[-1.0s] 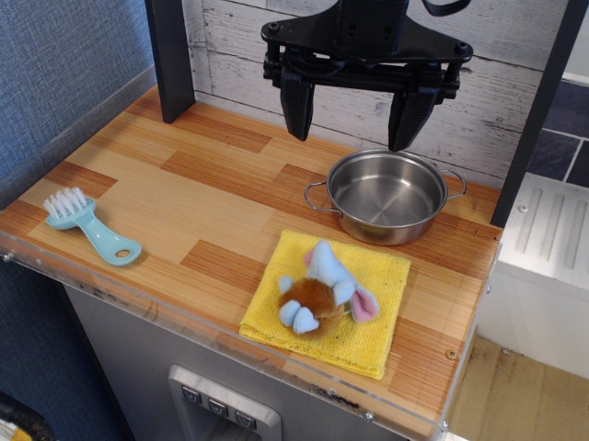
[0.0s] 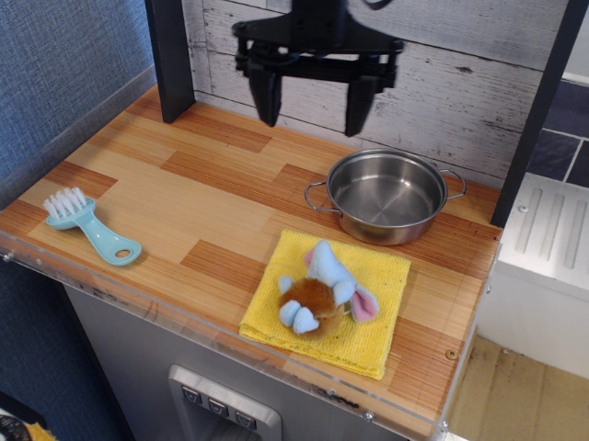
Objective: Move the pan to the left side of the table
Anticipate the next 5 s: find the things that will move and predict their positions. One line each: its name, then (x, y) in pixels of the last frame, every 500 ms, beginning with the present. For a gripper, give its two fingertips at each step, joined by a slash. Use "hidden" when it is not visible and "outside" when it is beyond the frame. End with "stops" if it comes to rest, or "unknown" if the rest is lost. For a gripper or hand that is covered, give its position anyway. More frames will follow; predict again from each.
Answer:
steel pan with two handles: (387, 197) (387, 197) (387, 197) (387, 197) (387, 197) (401, 201) (411, 207) (396, 153) (313, 94) (243, 98) (220, 131)
black robot gripper: (271, 126)/(351, 135) (302, 140)/(372, 144) (321, 143)/(382, 153) (322, 168)/(376, 180) (325, 196)/(369, 208) (339, 203)/(352, 206) (350, 205)/(362, 209) (329, 154)/(341, 157) (249, 100)/(260, 102) (185, 105)/(197, 104) (167, 138)/(178, 136)

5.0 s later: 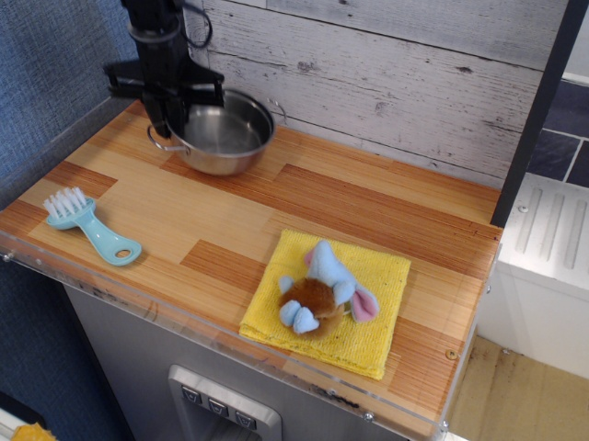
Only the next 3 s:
steel pan with two handles: (220, 131) (224, 137) (226, 141) (231, 145) stops
black robot gripper: (167, 138)/(178, 136) (172, 147)/(182, 144) (176, 155)/(187, 152) (164, 153)/(208, 154) (156, 133)/(215, 138) (147, 98)/(212, 105) (147, 76)/(214, 85)

